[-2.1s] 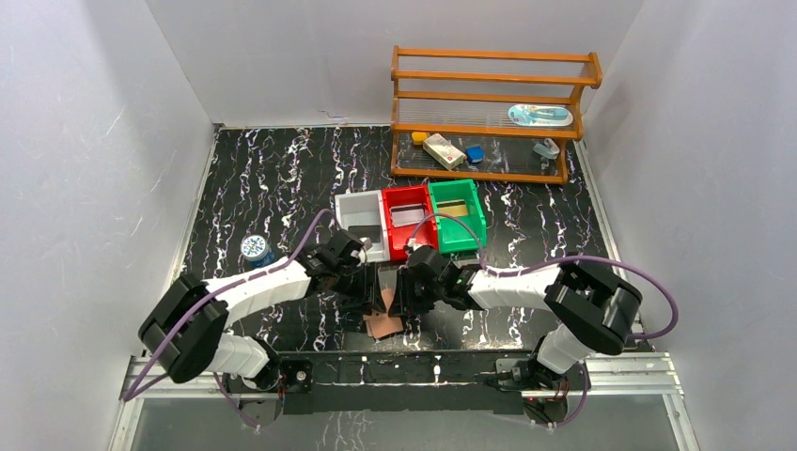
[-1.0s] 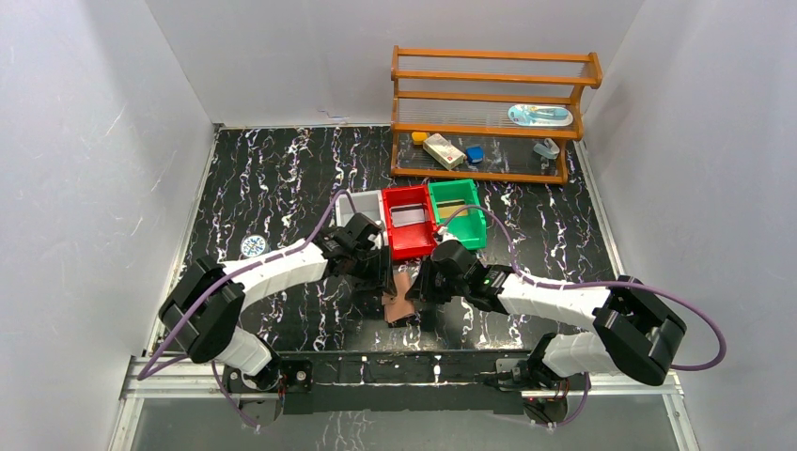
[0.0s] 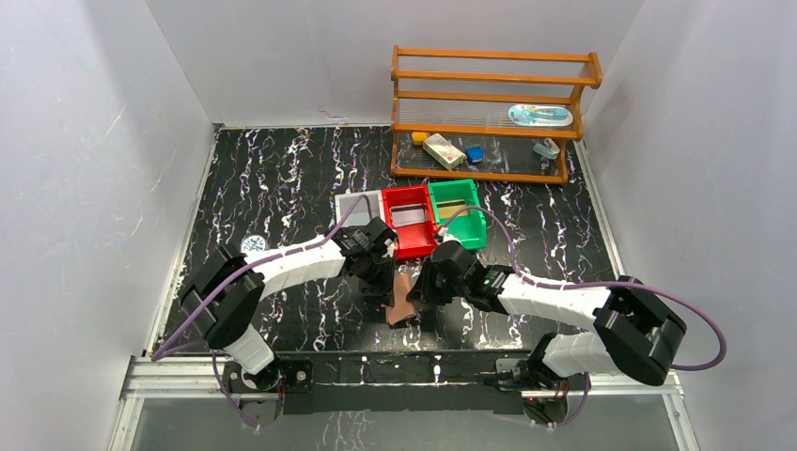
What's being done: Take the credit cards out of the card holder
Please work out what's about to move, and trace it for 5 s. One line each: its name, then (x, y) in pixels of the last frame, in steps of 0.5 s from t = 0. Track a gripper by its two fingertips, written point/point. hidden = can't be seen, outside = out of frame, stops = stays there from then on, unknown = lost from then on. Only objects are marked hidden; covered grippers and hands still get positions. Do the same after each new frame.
robot's left gripper: (388, 302)/(391, 302) (376, 296)/(390, 297) (371, 296)/(384, 296) (376, 298)/(380, 298) (380, 290)/(382, 290) (394, 287)/(396, 287) (399, 286)/(401, 287) (364, 305)/(366, 304) (357, 306)/(360, 306) (352, 307)/(354, 307) (338, 310)/(352, 308)
robot's right gripper: (409, 296)/(411, 296) (409, 293)/(411, 294) (409, 293)/(412, 294) (408, 293)/(412, 294) (408, 290)/(424, 294) (412, 272)/(433, 278) (431, 259)/(450, 267) (417, 274)/(434, 279) (392, 286)/(404, 287) (382, 302)/(399, 301) (373, 306)/(394, 301)

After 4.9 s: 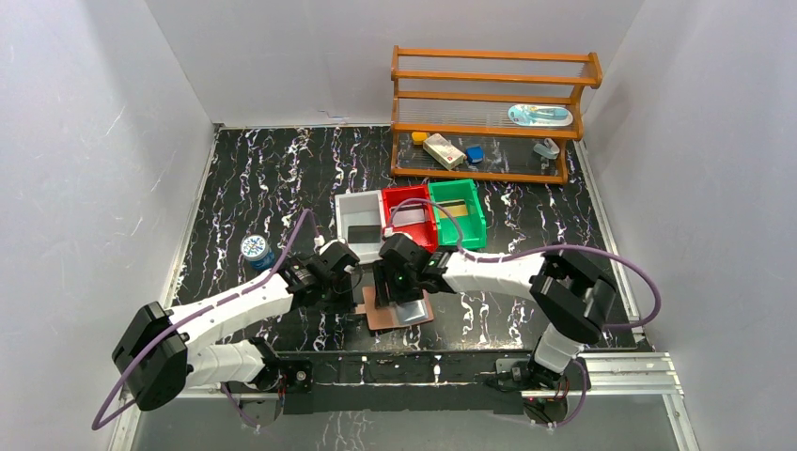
robot's left gripper: (349, 308)/(353, 308) (332, 309)/(350, 306) (346, 317)/(359, 314) (353, 307)/(356, 307) stops
robot's right gripper: (377, 304)/(398, 301) (370, 306)/(393, 301) (369, 305)/(392, 301) (372, 294)/(398, 293) (407, 286)/(434, 291) (403, 293)/(427, 299) (399, 292)/(422, 297) (391, 291)/(412, 296) (375, 289)/(394, 293) (364, 294)/(382, 299) (377, 302)/(388, 305)

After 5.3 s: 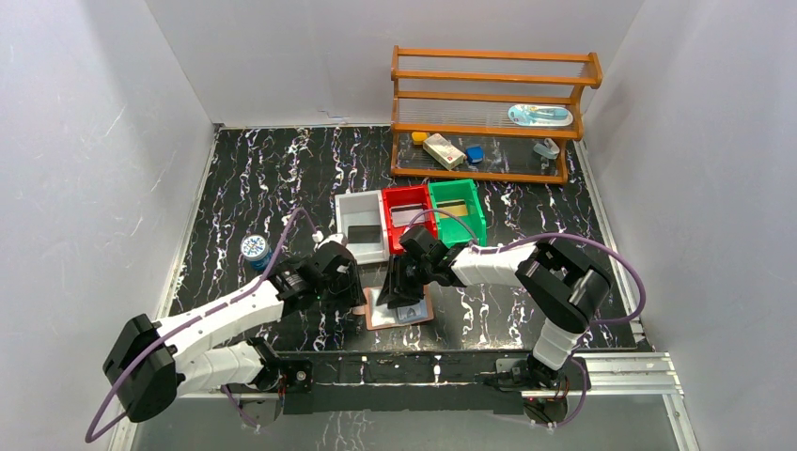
robot's left gripper: (351, 302)/(364, 300) (371, 293)/(378, 292) (374, 301)/(377, 301) (371, 309)/(373, 308) (373, 307)/(375, 306) (387, 296)/(390, 295) (391, 301)/(396, 301) (393, 305)/(399, 304) (393, 305)/(396, 303) (391, 305)/(392, 305) (385, 306)/(386, 305)
robot's right gripper: (378, 302)/(389, 305) (379, 302)/(388, 305) (379, 302)/(388, 305) (377, 299)/(388, 302) (384, 275)/(400, 279) (405, 286)/(418, 290) (409, 290)/(422, 294) (409, 293)/(417, 296) stops

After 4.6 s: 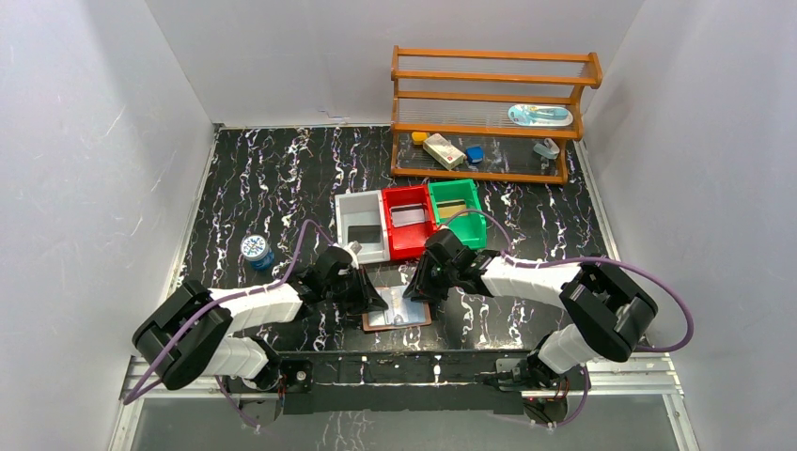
silver credit card: (398, 306) (398, 306) (397, 306) (396, 306) (395, 306) (387, 302) (381, 295) (379, 278) (381, 264) (388, 263) (390, 260)
robot's left gripper: (385, 306)/(387, 305) (384, 306)/(386, 306) (385, 306)/(386, 305) (386, 306)/(390, 304) (389, 305)/(390, 304) (380, 301)/(381, 300) (378, 291)/(380, 290) (370, 271)/(371, 270) (382, 265)/(383, 265) (385, 261)/(385, 261) (387, 260)/(387, 260)
robot's right gripper: (405, 295)/(412, 298) (403, 293)/(412, 296) (396, 298)/(405, 302) (396, 299)/(405, 304) (396, 300)/(405, 304) (396, 292)/(408, 297) (393, 274)/(413, 280) (400, 262)/(417, 268) (399, 251)/(406, 257) (394, 258)/(397, 262) (391, 259)/(391, 259)

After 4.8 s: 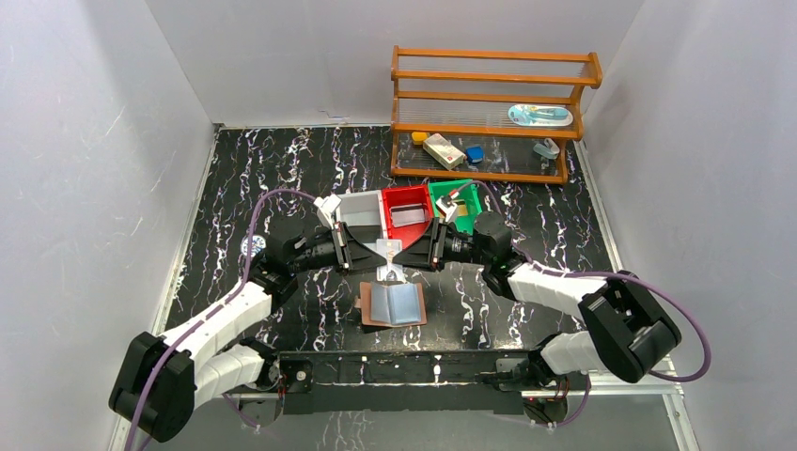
silver credit card: (390, 260) (390, 260) (393, 259) (411, 241) (428, 226) (424, 219) (415, 215) (408, 214) (407, 214) hidden hidden
robot's left gripper: (386, 260)/(386, 259) (386, 260)/(387, 260) (374, 266)/(384, 262) (368, 270)/(382, 263) (379, 280)/(395, 274) (369, 291)/(388, 286) (370, 301)/(389, 297) stops
robot's right gripper: (393, 258)/(395, 260) (391, 258)/(391, 258) (393, 257)/(393, 257) (414, 237)/(414, 237) (431, 225)/(431, 225) (421, 213)/(421, 213) (417, 213)/(417, 213) (412, 210)/(412, 210) (409, 201)/(409, 201) (409, 213)/(411, 205) (404, 206)/(410, 192)

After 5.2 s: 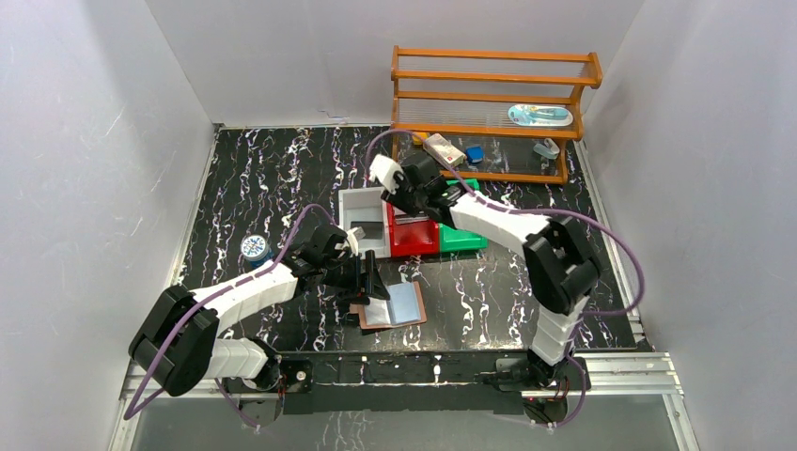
robot's left gripper: (370, 301)/(389, 297) (371, 303)/(390, 298) (367, 304)/(387, 301) (363, 311)/(382, 308) (363, 315)/(377, 313) (363, 315)/(376, 313) (363, 315)/(376, 314) (361, 315)/(373, 313) (356, 312)/(369, 311) (344, 301)/(360, 297) (366, 296)/(375, 294)
robot's right gripper: (403, 202)/(411, 187) (401, 240)/(423, 234) (409, 279)/(424, 284) (398, 294)/(413, 299) (397, 298)/(413, 302) (396, 300)/(412, 303) (386, 292)/(402, 296) (373, 291)/(388, 296) (369, 301)/(384, 308) (376, 308)/(387, 313) (378, 308)/(388, 312)

